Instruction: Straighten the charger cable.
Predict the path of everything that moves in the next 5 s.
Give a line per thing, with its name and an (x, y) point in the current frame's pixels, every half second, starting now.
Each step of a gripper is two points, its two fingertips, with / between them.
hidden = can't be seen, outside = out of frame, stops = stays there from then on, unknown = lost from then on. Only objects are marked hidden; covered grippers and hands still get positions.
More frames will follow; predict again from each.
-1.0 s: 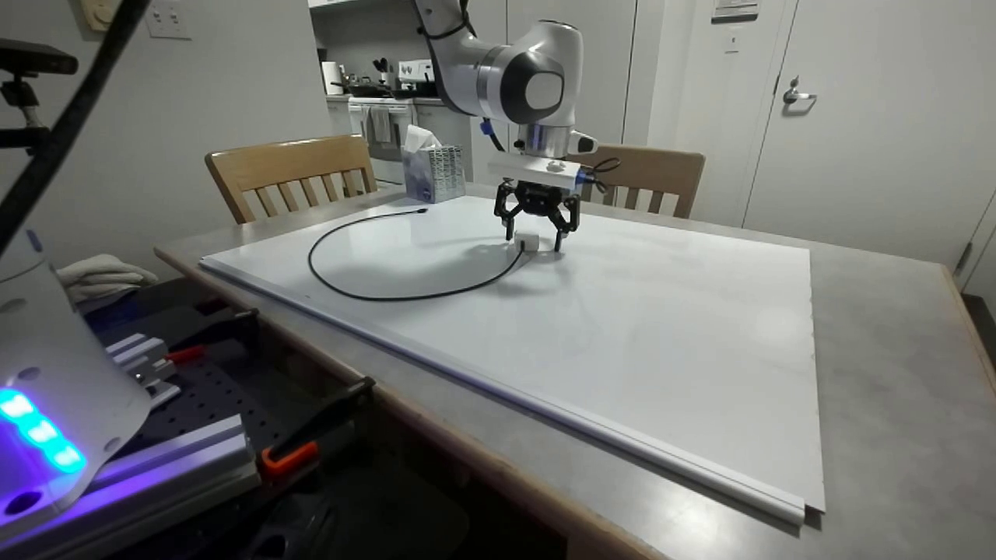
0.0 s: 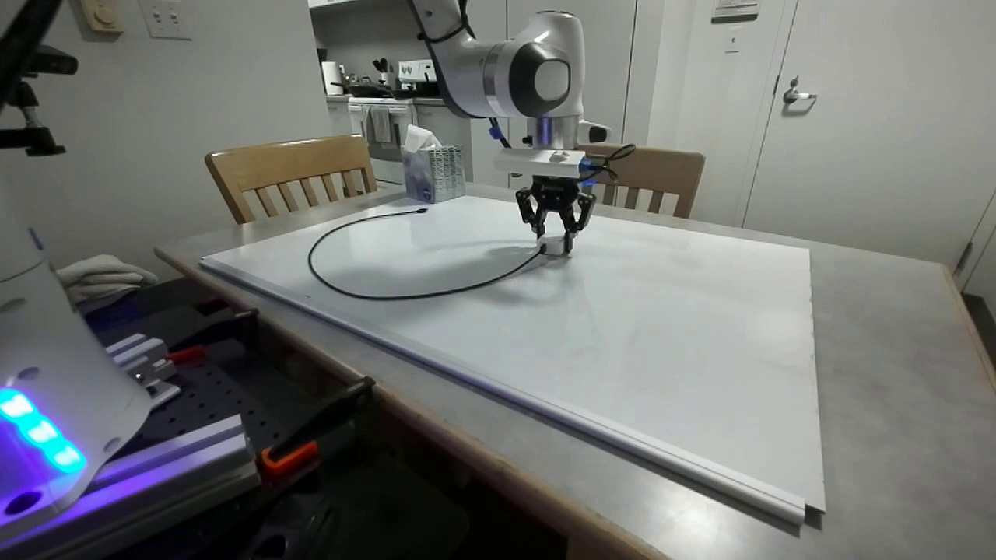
white charger block: (551, 244) (561, 249) (584, 262) (588, 264) (610, 281) (619, 298) (606, 309) (594, 316) (602, 333) (602, 350) (589, 362)
black charger cable: (364, 297) (368, 298) (375, 298) (377, 298) (385, 298) (390, 298) (386, 298) (381, 297) (389, 299) stops
gripper: (568, 249)/(543, 245) (571, 251)/(548, 247) (601, 271)/(580, 262) (601, 271)/(580, 261) (626, 290)/(608, 280) (637, 317)/(628, 307) (617, 324)/(619, 314) (603, 332)/(606, 322) (605, 349)/(613, 340) (620, 369)/(630, 360) (594, 382)/(607, 373)

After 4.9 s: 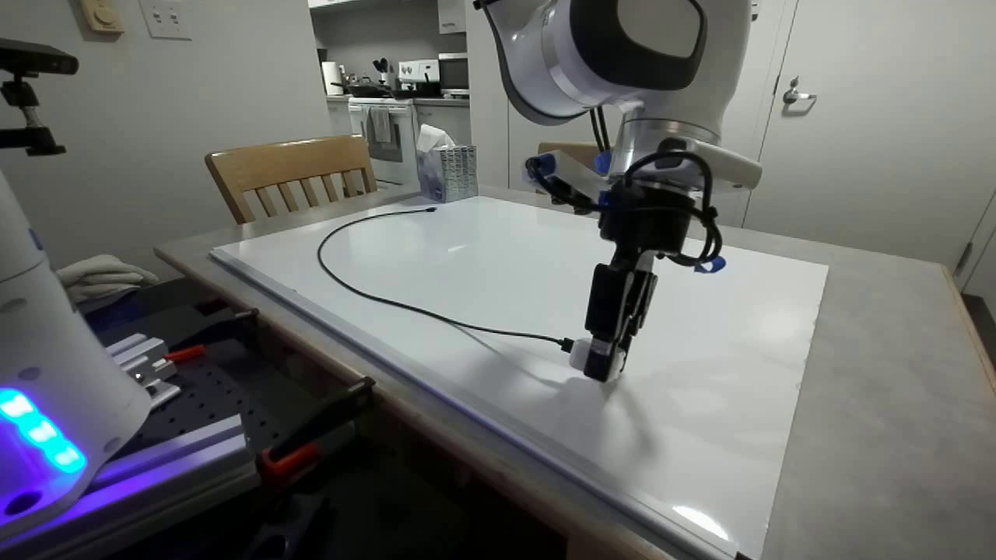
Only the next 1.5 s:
white charger block: (595, 359) (578, 373) (573, 384) (573, 384)
gripper: (601, 378)/(614, 369) (579, 389)/(593, 379) (572, 365)/(595, 352) (569, 288)/(573, 275)

